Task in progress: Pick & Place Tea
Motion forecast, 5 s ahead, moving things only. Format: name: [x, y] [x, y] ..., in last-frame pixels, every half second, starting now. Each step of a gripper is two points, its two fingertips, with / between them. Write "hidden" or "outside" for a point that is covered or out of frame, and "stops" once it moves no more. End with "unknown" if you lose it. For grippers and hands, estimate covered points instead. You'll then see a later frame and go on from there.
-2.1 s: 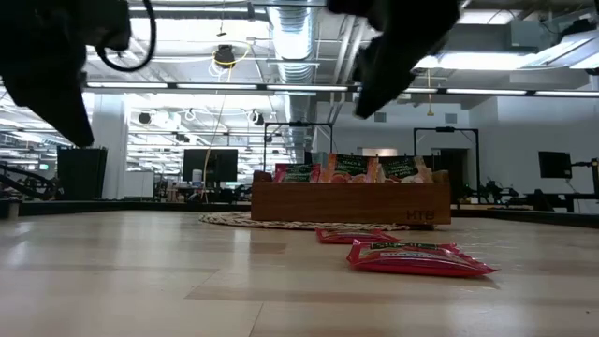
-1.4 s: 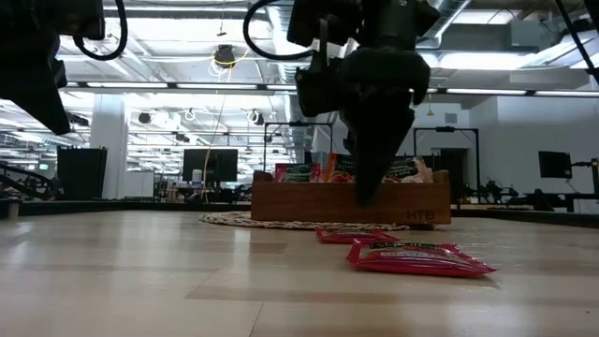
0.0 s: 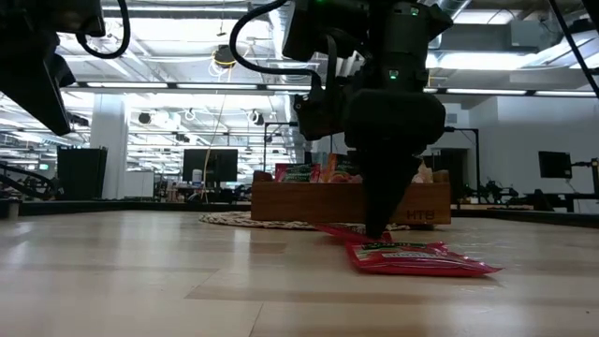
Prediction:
red tea packet: [354, 235] [320, 159] [271, 51] [268, 45] [265, 41] [262, 43] [258, 45] [257, 48] [270, 62] [287, 111] [292, 154]
robot's left gripper: [64, 133]/[61, 131] [70, 123]/[67, 120] [193, 6]/outside outside [243, 11]/outside [251, 28]/[262, 5] [255, 28]/[261, 16] [258, 23]/[258, 23] [260, 31]/[260, 31] [289, 92]/[289, 92] [291, 121]/[291, 121]
robot's right gripper: [378, 248]/[378, 248] [341, 148]/[341, 148] [294, 49]/[294, 49] [288, 33]/[288, 33] [287, 36]/[287, 36] [282, 35]/[282, 35] [279, 37]/[279, 37] [279, 37]/[279, 37] [309, 47]/[306, 33] [385, 18]/[380, 17] outside

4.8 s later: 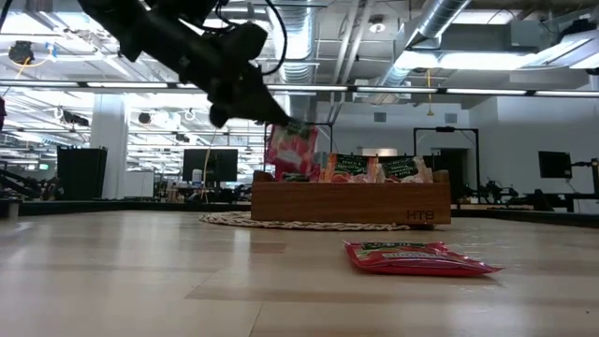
red tea packet: [291, 150] [294, 162] [295, 171] [295, 173] [295, 173] [295, 178] [294, 192] stops
robot's left gripper: [287, 120]/[287, 120] [292, 130]/[292, 130] [295, 147]/[295, 147] [288, 156]/[288, 156] [290, 153]/[290, 153] [292, 151]/[293, 150] [292, 114]/[296, 107] [233, 82]/[231, 66] [176, 119]/[175, 108] [162, 124]/[161, 116] [158, 129]/[157, 123]
robot's right gripper: outside outside outside outside outside outside outside [426, 6]/[404, 20] [416, 59]/[396, 91] [428, 178]/[419, 190] [422, 264]/[411, 258]

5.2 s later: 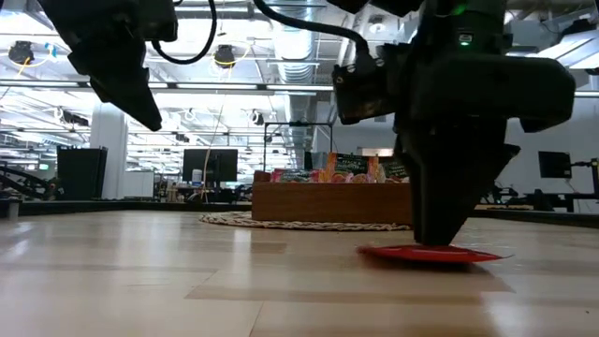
red tea packet: [431, 254] [442, 243] [442, 241] [447, 244] [447, 244] [443, 244] [454, 238] [424, 169] [352, 52] [320, 18] [304, 13]
robot's left gripper: [159, 129]/[159, 123] [163, 127]/[163, 121] [166, 125]/[166, 119] [170, 122]/[170, 115] [171, 122]/[170, 115] [171, 121]/[171, 115] [172, 121]/[172, 114] [197, 98]/[198, 86] [259, 23]/outside outside [274, 17]/outside
robot's right gripper: [431, 265]/[421, 253] [454, 260]/[449, 249] [458, 255]/[458, 255] [446, 188]/[446, 188] [442, 194]/[437, 192] [449, 249]/[443, 239] [471, 261]/[470, 260] [433, 179]/[433, 179] [347, 45]/[347, 45] [324, 15]/[324, 15] [304, 13]/[304, 13]

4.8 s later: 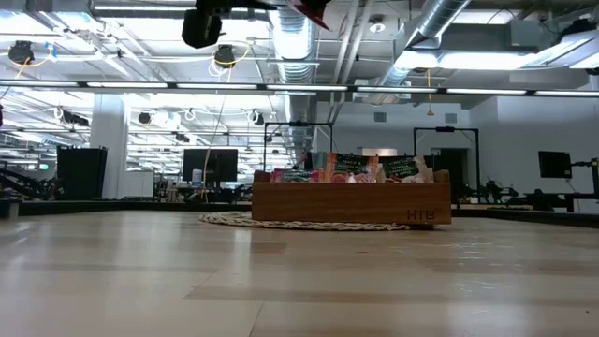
red tea packet: [309, 10] [298, 16] [298, 20] [290, 18] [281, 14] [286, 36] [292, 57] [296, 116] [299, 145] [291, 157] [288, 154]
robot's left gripper: [277, 8]/outside [274, 20]/outside [271, 20]/outside [273, 23]/[280, 2] [276, 16]/[277, 13] [272, 26]/[272, 26] [292, 37]/[292, 37] [290, 97]/[290, 97] [299, 125]/[299, 125] [286, 140]/[286, 140] [284, 127]/[284, 127]
robot's right gripper: [308, 10]/[308, 10] [300, 15]/[300, 15] [303, 22]/[303, 22] [294, 18]/[294, 18] [288, 16]/[288, 16] [292, 18]/[292, 16] [371, 46]/[371, 39] [417, 47]/[416, 43] [466, 62]/[460, 60] [468, 63]/[462, 62] [448, 70]/[445, 69]

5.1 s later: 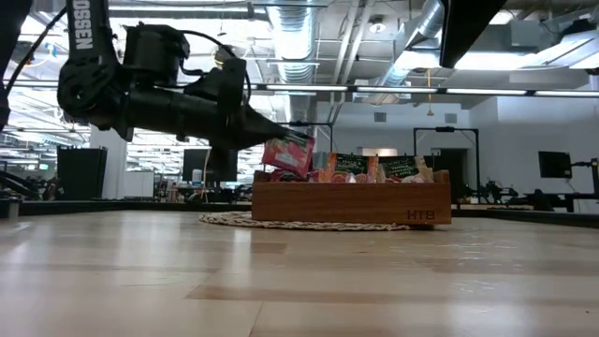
red tea packet: [288, 154] [295, 163] [294, 171] [294, 173] [294, 174] [293, 176] [292, 180] [291, 184] stops
robot's left gripper: [284, 130]/[284, 130] [290, 142]/[290, 142] [290, 152]/[290, 152] [290, 151]/[290, 151] [290, 151]/[290, 151] [290, 153]/[292, 148] [291, 132]/[294, 122] [316, 153]/[322, 146] [305, 140]/[311, 132] [298, 167]/[304, 165] [277, 118]/[283, 113]

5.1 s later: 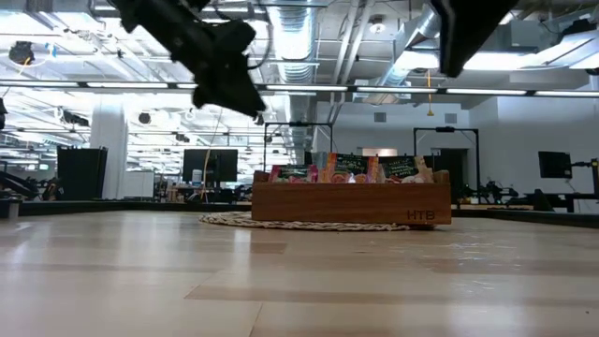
robot's left gripper: [262, 115]/[268, 109] [217, 83]/[220, 72] [195, 117]/[199, 106] [198, 66]/[194, 51] [187, 52]/[178, 35] [166, 37]/[155, 20] [172, 77]/[170, 67] [166, 79]/[163, 68] [166, 83]/[163, 73] [167, 90]/[164, 80] [167, 92]/[164, 82]
robot's right gripper: [449, 78]/[443, 75] [441, 38]/[443, 43] [478, 96]/[478, 107] outside/[511, 9] outside/[525, 19] outside/[528, 3] [502, 44]/[491, 60] [503, 41]/[493, 58] [497, 68]/[486, 82] [496, 80]/[486, 95] [496, 80]/[486, 94]

